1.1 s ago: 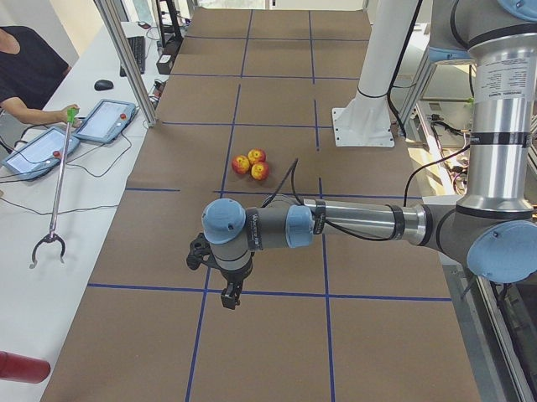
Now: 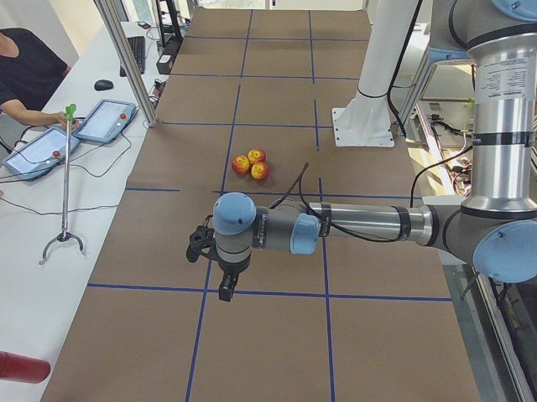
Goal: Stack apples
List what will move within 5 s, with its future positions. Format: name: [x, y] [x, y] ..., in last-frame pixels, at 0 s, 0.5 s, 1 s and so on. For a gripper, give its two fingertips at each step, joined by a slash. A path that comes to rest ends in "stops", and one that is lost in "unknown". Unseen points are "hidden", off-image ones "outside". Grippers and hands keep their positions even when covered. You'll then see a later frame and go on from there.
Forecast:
red-yellow apple: hidden hidden [258, 225] [258, 225] [258, 225] [257, 213] [255, 185] [254, 171] [253, 163] [253, 155] [253, 154]
black robot gripper: [224, 301]/[229, 294] [237, 273]/[240, 264] [250, 246]/[252, 233] [256, 237]/[257, 224] [257, 236]/[258, 223] [255, 224]/[256, 213] [254, 195]/[255, 185] [253, 181]/[254, 171] [252, 173]/[253, 163] [252, 164]/[253, 155] [244, 166]/[246, 157]

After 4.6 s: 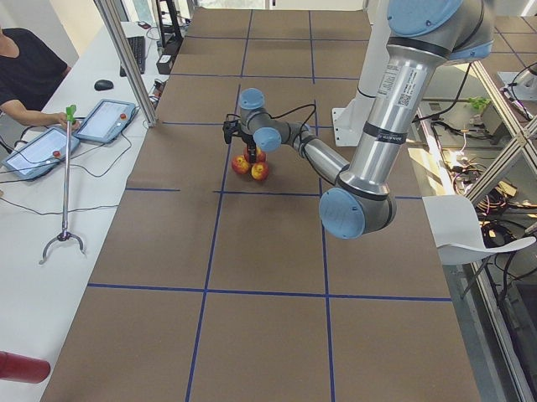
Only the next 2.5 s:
black robot gripper: [252, 163]/[253, 154] [243, 166]/[245, 157] [234, 169]/[237, 160] [227, 182]/[231, 173] [231, 254]/[235, 246] [233, 296]/[237, 288]

